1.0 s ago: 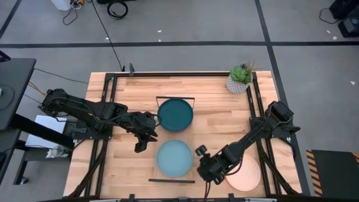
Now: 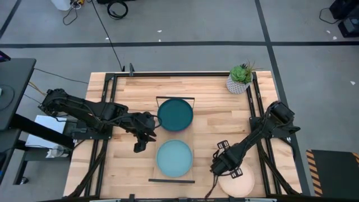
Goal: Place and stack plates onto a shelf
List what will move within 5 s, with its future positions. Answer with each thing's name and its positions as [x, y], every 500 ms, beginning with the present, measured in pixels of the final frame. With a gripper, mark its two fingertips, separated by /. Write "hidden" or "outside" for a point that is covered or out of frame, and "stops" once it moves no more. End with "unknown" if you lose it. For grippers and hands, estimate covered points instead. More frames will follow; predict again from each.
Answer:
pale pink plate: [236, 179] [217, 166] [192, 154] [183, 154] [178, 156] [174, 158] stops
robot's left gripper: [156, 136]/[156, 141] [156, 139]/[154, 144] [147, 140]/[146, 145] [141, 140]/[140, 145] [140, 140]/[139, 145] [140, 141]/[139, 145] [142, 142]/[141, 147] [142, 143]/[142, 147] [140, 137]/[141, 141] [142, 143]/[142, 143] [148, 132]/[148, 133]
robot's right gripper: [229, 161]/[229, 160] [217, 146]/[217, 146] [197, 132]/[197, 132] [178, 136]/[178, 136] [179, 139]/[179, 135] [182, 155]/[182, 151] [185, 157]/[184, 153] [185, 156]/[184, 152] [196, 146]/[196, 142] [210, 132]/[210, 130] [221, 122]/[221, 119]

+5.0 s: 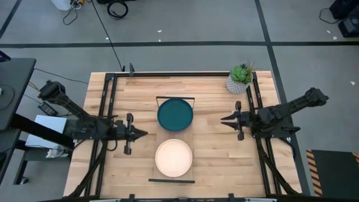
robot's left gripper: [147, 134]/[147, 134] [153, 116]/[153, 116] [156, 118]/[156, 118] [151, 123]/[151, 123] [146, 125]/[146, 125] [139, 127]/[139, 127] [136, 132]/[136, 133] stops
robot's right gripper: [221, 122]/[220, 120] [228, 118]/[228, 115] [228, 116]/[228, 114] [230, 108]/[230, 106] [231, 103]/[231, 102] [228, 105]/[228, 105] stops

